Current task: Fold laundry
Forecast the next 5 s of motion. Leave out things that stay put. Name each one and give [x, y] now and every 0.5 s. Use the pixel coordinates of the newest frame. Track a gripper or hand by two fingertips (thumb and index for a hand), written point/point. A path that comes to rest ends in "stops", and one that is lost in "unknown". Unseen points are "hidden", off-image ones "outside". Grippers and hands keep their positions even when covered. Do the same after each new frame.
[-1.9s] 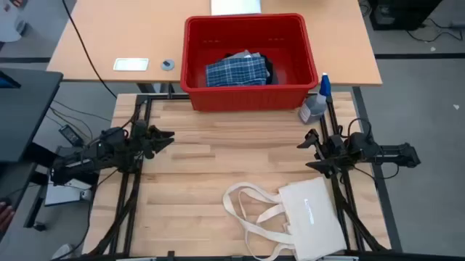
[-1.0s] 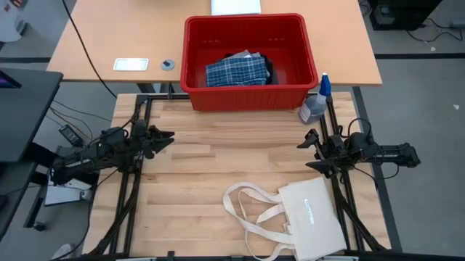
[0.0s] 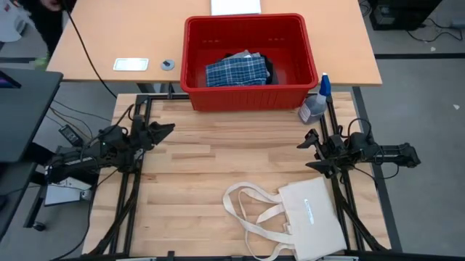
blue plaid garment: [236, 73] [236, 73] [236, 73] [236, 73] [236, 73] [236, 73] [236, 73] [236, 73] [242, 76] stops
hand on the left: outside outside outside outside outside [230, 249]/[219, 236] [241, 214]/[227, 199] [225, 210]/[213, 196] [223, 227]/[218, 211] [227, 231]/[224, 216] [229, 235]/[227, 219]
robot's left gripper: [176, 125]/[174, 129] [172, 116]/[171, 117] [166, 108]/[162, 109] [179, 96]/[177, 95] [222, 64]/[223, 66] [244, 45]/[248, 44] [240, 37]/[247, 39] [227, 57]/[235, 60] [238, 71]/[241, 71] [239, 65]/[241, 69] [239, 68]/[243, 73]
robot's right gripper: [306, 164]/[297, 147] [307, 148]/[302, 131] [338, 104]/[327, 101] [327, 99]/[321, 102] [317, 88]/[314, 88] [290, 79]/[299, 74] [278, 74]/[288, 70] [275, 72]/[284, 69] [274, 74]/[282, 71] stops

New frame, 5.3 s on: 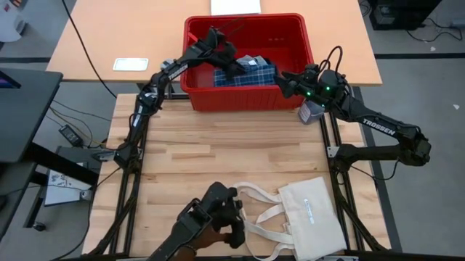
blue plaid garment: [245, 78] [243, 77] [244, 80] [245, 84] [244, 84] [244, 85] [242, 82] [234, 70] [220, 78] [199, 134] [206, 161]
hand on the left: [228, 236]/[226, 220] [238, 218]/[228, 203] [233, 232]/[227, 215] [228, 245]/[226, 227] [227, 245]/[225, 228] [226, 245]/[223, 230] [222, 246]/[219, 232] [214, 251]/[206, 237] outside outside outside
robot's left gripper: [246, 69]/[247, 73] [243, 53]/[247, 57] [243, 73]/[245, 75] [245, 76]/[248, 80] [239, 67]/[242, 72] [238, 78]/[241, 85] [241, 85]/[241, 85] [231, 67]/[232, 67] [216, 73]/[216, 74] [197, 130]/[197, 130] [205, 155]/[205, 155]
robot's right gripper: [273, 76]/[281, 72] [273, 76]/[281, 72] [273, 76]/[281, 72] [272, 77]/[280, 73] [274, 75]/[281, 72] [274, 74]/[282, 71] [274, 76]/[281, 71] [276, 77]/[282, 71] [290, 81]/[296, 73] [296, 86]/[300, 78] [292, 96]/[294, 87]

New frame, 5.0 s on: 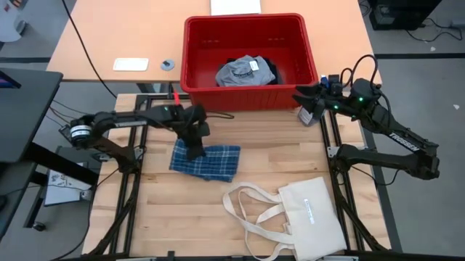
hand on the left: outside outside outside outside [228, 225]/[217, 208] [226, 225]/[217, 208] [225, 231]/[219, 215] [219, 225]/[213, 210] [214, 218]/[207, 205] [213, 216]/[203, 202] [221, 226]/[209, 208]
robot's left gripper: [205, 155]/[205, 155] [202, 145]/[206, 153] [223, 100]/[228, 108] [233, 61]/[238, 65] [236, 56]/[242, 61] [233, 61]/[239, 70] [233, 74]/[238, 81] [236, 73]/[236, 73] [231, 61]/[231, 61] [225, 60]/[227, 62] [217, 55]/[226, 64]
robot's right gripper: [292, 96]/[294, 87] [292, 101]/[292, 92] [284, 100]/[287, 91] [270, 85]/[276, 78] [271, 71]/[280, 69] [262, 75]/[269, 74] [261, 75]/[268, 74] [260, 76]/[267, 75] [267, 72]/[274, 70] [263, 56]/[272, 54] [254, 57]/[265, 55]

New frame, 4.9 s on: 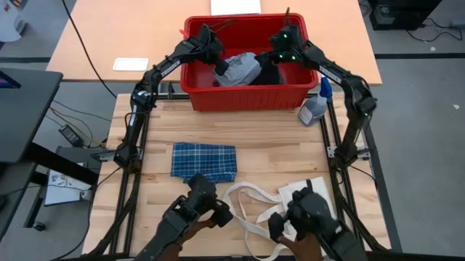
light grey t-shirt: [238, 70] [238, 71] [240, 71] [238, 70] [234, 67] [223, 69] [212, 88] [203, 126] [204, 141] [207, 154] [209, 165]
hand on the left: [215, 221]/[203, 204] [244, 246]/[231, 223] [258, 246]/[233, 215] [251, 241]/[230, 217] [246, 236]/[228, 210] outside outside outside outside outside outside
hand on the right: [279, 239]/[301, 220] [286, 228]/[310, 213] [285, 236]/[308, 219] [291, 241]/[314, 225] [305, 252]/[326, 236] outside outside outside outside outside outside
robot's left gripper: [218, 58]/[226, 65] [245, 64]/[252, 75] [248, 66]/[259, 75] [244, 73]/[254, 81] [245, 63]/[245, 63] [227, 58]/[228, 59] [216, 77]/[216, 78] [211, 115]/[211, 116] [207, 129]/[207, 130] [216, 171]/[215, 177] [213, 174]/[212, 191]
robot's right gripper: [253, 57]/[264, 54] [263, 54]/[276, 53] [258, 56]/[270, 54] [260, 51]/[272, 49] [267, 49]/[279, 45] [280, 51]/[292, 46] [288, 56]/[300, 49] [290, 60]/[302, 53] [286, 72]/[298, 65] [285, 78]/[298, 72] [283, 81]/[296, 74]

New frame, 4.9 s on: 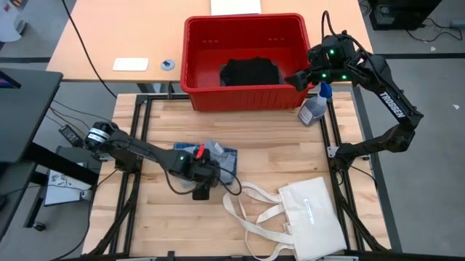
hand on the left: outside outside outside outside [238, 230]/[222, 207] [232, 215]/[215, 196] [231, 215]/[218, 198] [227, 213]/[218, 200] [225, 216]/[216, 201] [227, 218]/[218, 201] [233, 218]/[221, 199]
robot's left gripper: [211, 169]/[210, 184] [213, 164]/[213, 183] [209, 144]/[212, 163] [227, 75]/[238, 88] [239, 52]/[249, 59] [232, 52]/[242, 58] [232, 63]/[241, 69] [239, 67]/[239, 67] [236, 53]/[237, 53] [241, 59]/[242, 60] [237, 58]/[243, 67]
robot's right gripper: [283, 80]/[296, 74] [283, 80]/[296, 74] [283, 81]/[295, 74] [268, 69]/[279, 60] [266, 58]/[278, 51] [256, 63]/[267, 58] [255, 64]/[265, 59] [254, 65]/[264, 60] [262, 59]/[271, 57] [264, 64]/[275, 62] [264, 70]/[276, 69]

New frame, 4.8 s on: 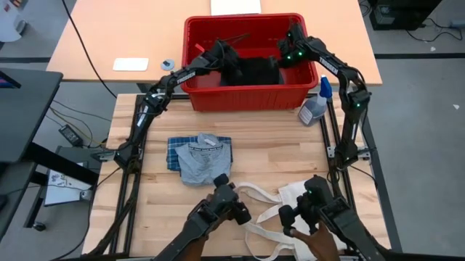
black garment: [250, 73] [250, 73] [250, 73] [250, 73] [249, 73] [251, 68] [251, 68] [251, 68] [249, 69] [239, 69] [230, 65]
hand on the left: [231, 216]/[220, 198] [235, 221]/[222, 200] [237, 227]/[225, 205] [240, 232]/[229, 210] [236, 233]/[227, 210] [245, 248]/[232, 220] [253, 249]/[234, 217] [252, 243]/[234, 214] [247, 238]/[232, 213] [230, 242]/[217, 216] [212, 253]/[201, 226]
hand on the right: [291, 231]/[314, 214] [294, 229]/[315, 212] [288, 232]/[309, 216] [283, 235]/[302, 220] [288, 232]/[300, 219] [289, 223]/[301, 212] [287, 222]/[301, 210] [287, 223]/[301, 211] [289, 226]/[304, 214] [302, 232]/[315, 219] outside
robot's left gripper: [238, 63]/[242, 68] [238, 48]/[245, 58] [244, 71]/[250, 79] [244, 75]/[249, 82] [242, 65]/[247, 71] [249, 70]/[252, 76] [252, 68]/[259, 78] [252, 72]/[259, 81] [249, 74]/[250, 75] [237, 66]/[237, 67] [222, 57]/[222, 58]
robot's right gripper: [263, 68]/[275, 67] [267, 70]/[278, 70] [265, 77]/[276, 77] [256, 77]/[266, 76] [261, 77]/[261, 77] [259, 56]/[260, 56] [259, 56]/[259, 56] [258, 57]/[258, 57] [257, 57]/[258, 58] [262, 51]/[265, 53] [261, 72]/[262, 70]

